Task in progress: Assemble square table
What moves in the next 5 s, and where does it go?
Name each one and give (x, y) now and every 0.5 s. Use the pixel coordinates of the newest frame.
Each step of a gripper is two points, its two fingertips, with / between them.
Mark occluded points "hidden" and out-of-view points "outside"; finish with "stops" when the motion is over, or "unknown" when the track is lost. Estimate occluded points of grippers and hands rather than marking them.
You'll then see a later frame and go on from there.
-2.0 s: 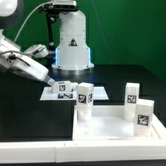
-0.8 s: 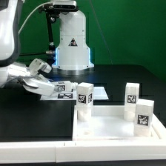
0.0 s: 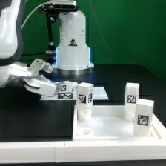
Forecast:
white table leg with markers: (65, 87) (56, 82) (48, 76) (45, 67) (38, 73) (54, 78) (79, 91) (81, 95) (83, 105) (86, 114) (86, 114)
gripper: (56, 86)/(59, 88) (47, 71)/(50, 71) (35, 72)/(39, 71) (35, 64)/(41, 62) (29, 60)/(39, 58) (42, 63)/(53, 62) (71, 79)/(86, 78) (75, 84)/(90, 84) (77, 97)/(92, 97) (79, 103)/(94, 103) (79, 103)/(94, 104)

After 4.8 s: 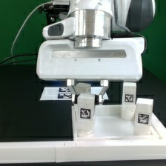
white table leg with markers: (86, 114) (86, 114) (86, 114) (85, 114) (85, 114) (85, 115) (85, 115) (86, 116) (88, 116) (89, 116) (90, 116)
white square tabletop with attached legs: (113, 122) (113, 122) (113, 122) (113, 122) (114, 122) (115, 123) (116, 123) stops
gripper: (80, 103)/(94, 104) (74, 100)/(101, 100) (69, 105)/(102, 105) (78, 106)/(91, 107) (81, 106)/(89, 109) (85, 106)/(85, 112) (77, 104)/(97, 110) (72, 108)/(106, 108) (82, 107)/(100, 109) (87, 107)/(94, 112) (88, 107)/(93, 112)

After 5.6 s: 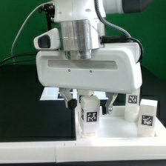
gripper: (74, 108)/(103, 112) (73, 111)/(104, 110) (82, 111)/(95, 112) (85, 110)/(89, 114) (82, 108)/(94, 116) (74, 109)/(103, 113) (72, 112)/(102, 111) (79, 111)/(93, 113) (84, 109)/(86, 114) (76, 108)/(92, 116) (69, 111)/(100, 114)

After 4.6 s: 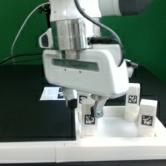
white table leg with markers: (89, 118) (89, 118) (86, 118) (89, 118) stops
gripper: (73, 109)/(95, 115) (68, 111)/(101, 112) (76, 112)/(93, 112) (84, 110)/(95, 113) (88, 111)/(89, 116) (80, 110)/(103, 116) (73, 113)/(106, 114) (81, 115)/(101, 115) (86, 113)/(97, 116) (93, 112)/(95, 118) (94, 112)/(93, 119)

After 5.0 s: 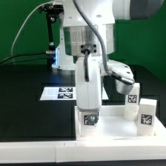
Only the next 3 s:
gripper: (94, 112)/(93, 119) (84, 111)/(104, 121) (76, 115)/(110, 118) (82, 116)/(103, 118) (87, 114)/(95, 119) (91, 114)/(89, 120) (91, 115)/(87, 120)

